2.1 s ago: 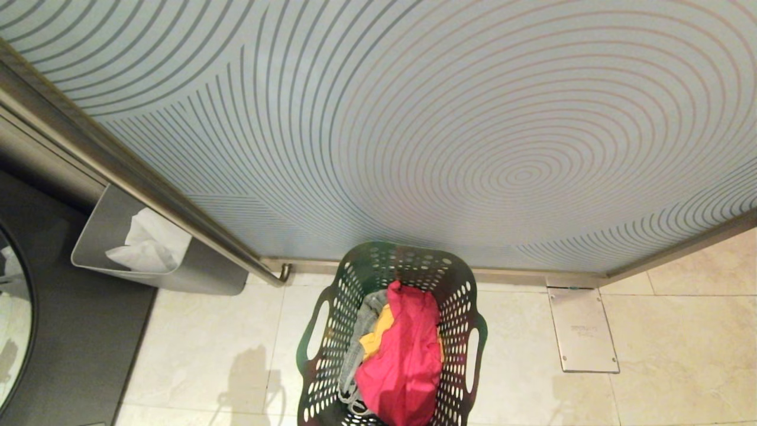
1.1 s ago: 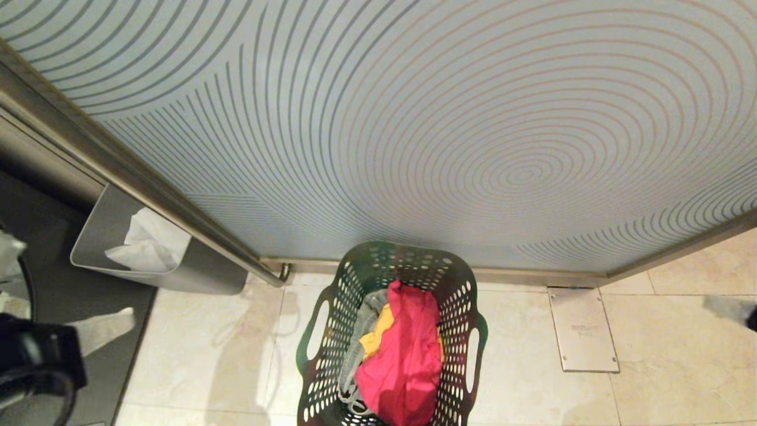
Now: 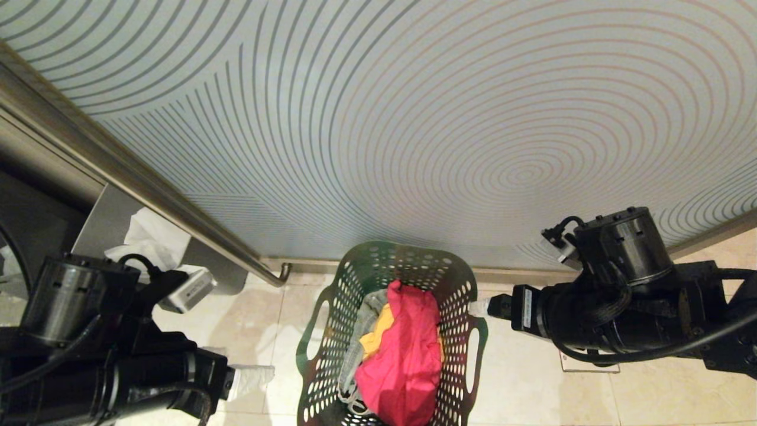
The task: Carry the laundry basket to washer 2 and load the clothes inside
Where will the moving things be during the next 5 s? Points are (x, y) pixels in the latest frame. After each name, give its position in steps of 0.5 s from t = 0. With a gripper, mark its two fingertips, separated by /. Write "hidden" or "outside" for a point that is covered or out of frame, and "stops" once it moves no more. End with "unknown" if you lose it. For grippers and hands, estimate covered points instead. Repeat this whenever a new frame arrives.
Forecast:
robot's left gripper: (226, 352)/(274, 368) (266, 356)/(316, 375) (285, 319)/(335, 334) (284, 316)/(333, 330) (286, 309)/(333, 322) (292, 310)/(336, 321) (299, 318)/(342, 328) (313, 340)/(355, 339) (325, 343)/(366, 335) (334, 344)/(373, 333) (336, 350)/(372, 338)
robot's right gripper: (472, 305)/(518, 320) (453, 323)/(503, 339) (448, 333)/(500, 353) (444, 339)/(496, 358) (436, 344)/(487, 363) (428, 342)/(477, 360) (421, 325)/(465, 343) (419, 325)/(461, 343) (416, 325)/(458, 342) (411, 323)/(452, 341) (407, 321)/(446, 337)

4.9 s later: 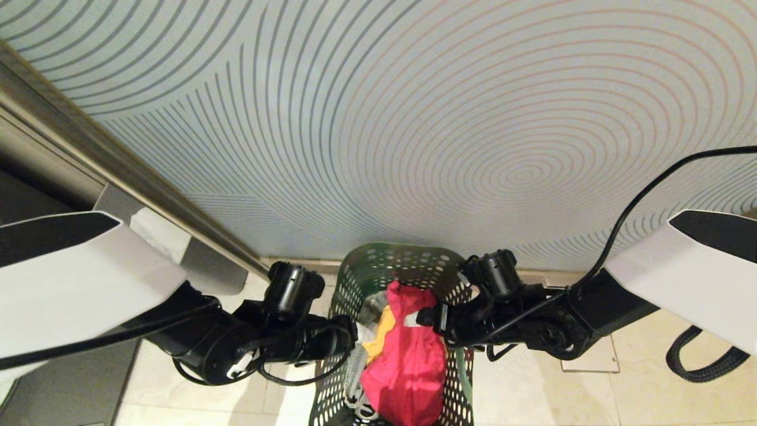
green perforated laundry basket: (396, 342) (396, 341) (384, 337) (378, 332) (379, 327) (381, 325) (385, 329) (386, 331) (389, 334) (394, 336) (397, 338)
robot's left gripper: (335, 349)/(373, 337) (344, 348)/(363, 342) (347, 346)/(354, 344) (343, 351)/(349, 349) (345, 346)/(351, 344) (345, 346)/(352, 344) (352, 355)/(359, 353) (360, 359)/(367, 358) (364, 362)/(372, 361) (374, 380)/(382, 379) (370, 380)/(378, 379)
robot's right gripper: (407, 319)/(446, 336) (414, 327)/(435, 335) (418, 331)/(426, 335) (411, 331)/(415, 333) (417, 327)/(421, 329) (416, 325)/(420, 326) (418, 327)/(423, 328) (420, 318)/(424, 320) (414, 317)/(418, 319) (417, 316)/(421, 318) (420, 316)/(424, 318)

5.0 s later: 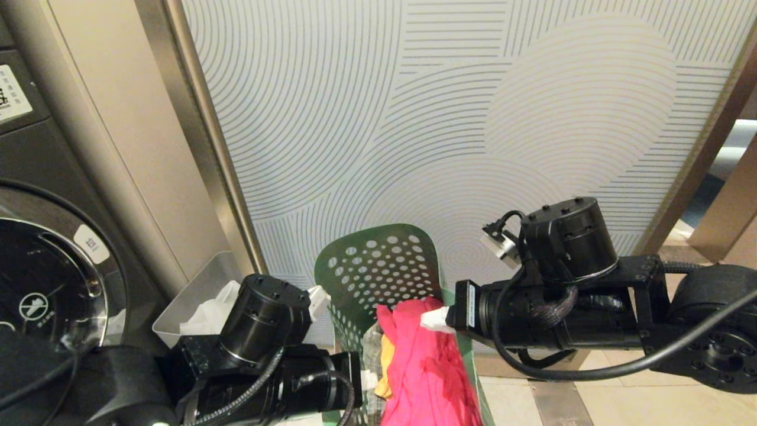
robot's right gripper: (420, 316)/(424, 318) (425, 324)/(429, 326) (431, 328)/(436, 330) (430, 330)/(434, 331) (425, 330)/(429, 332) (420, 337)/(424, 338) (414, 333)/(418, 335) (414, 338)/(418, 339) stops

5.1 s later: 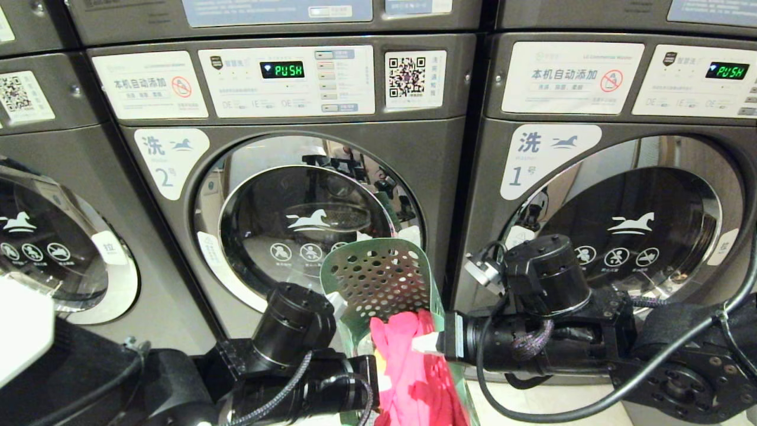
green perforated laundry basket: (396, 347) (423, 338) (472, 335) (505, 339) (520, 341) (533, 344) (546, 347) (558, 350) stops
robot's left gripper: (383, 382)/(391, 381) (407, 353)/(414, 352) (457, 340)/(465, 339) (510, 361)/(520, 362) (547, 368)/(558, 369) (580, 379)/(592, 381) (621, 397)/(635, 399) (640, 411)/(653, 414) (620, 413)/(633, 416) (610, 398)/(622, 400) (616, 392)/(628, 395)
robot's right gripper: (411, 341)/(415, 342) (438, 322)/(442, 324) (495, 300)/(498, 302) (519, 294)/(523, 297) (541, 297)/(544, 300) (563, 316)/(567, 319) (584, 323)/(588, 327) (597, 333)/(602, 337) (597, 336)/(601, 340) (595, 331)/(599, 335) (594, 331)/(598, 334)

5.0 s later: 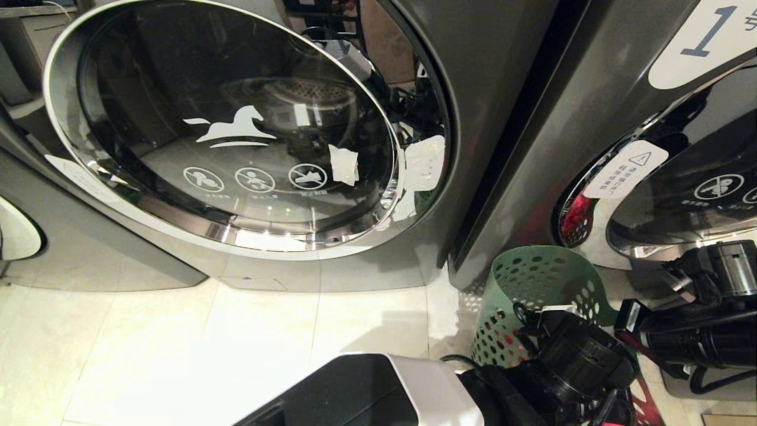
green perforated laundry basket: (562, 350) (555, 348) (548, 347) (543, 348) (539, 351) (535, 353) (530, 353) (531, 353) (532, 353) (540, 353) (548, 354)
robot's left gripper: (616, 392)/(628, 395) (593, 388)/(642, 397) (532, 397)/(595, 417) (490, 400)/(547, 422) (476, 393)/(530, 413) (450, 376)/(500, 391) (432, 359)/(479, 366) (414, 355)/(464, 358) (413, 350)/(467, 346) (399, 342)/(454, 332) (375, 337)/(430, 324)
robot's right gripper: (594, 331)/(598, 334) (594, 332)/(599, 336) (593, 333)/(598, 337) (594, 336)/(598, 339) (591, 339)/(595, 342) (582, 349)/(586, 352) (580, 355)/(585, 358) (580, 354)/(584, 357) (576, 355)/(580, 357) (596, 364)/(600, 365) (631, 368)/(635, 370)

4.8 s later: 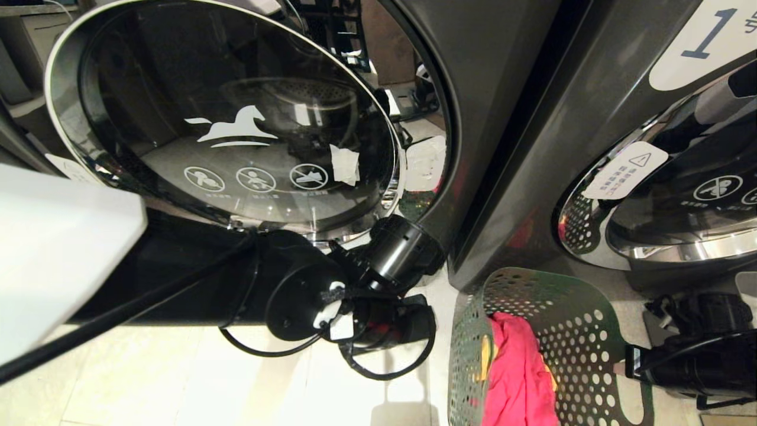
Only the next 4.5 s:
green perforated laundry basket: (544, 354) (554, 354) (563, 355) stops
robot's left gripper: (383, 338)/(439, 326) (372, 334)/(428, 321) (345, 352)/(404, 340) (328, 349)/(387, 333) (326, 350)/(384, 333) (322, 347)/(374, 332) (316, 344)/(318, 343) (233, 337)/(235, 336) (90, 409)/(93, 407) outside
robot's right gripper: (617, 369)/(621, 370) (641, 360)/(645, 362) (636, 348)/(640, 349) (627, 345)/(631, 345) (623, 347)/(630, 348) (611, 350)/(644, 354) (615, 339)/(656, 342) (640, 344)/(669, 346) (694, 364)/(696, 364) outside

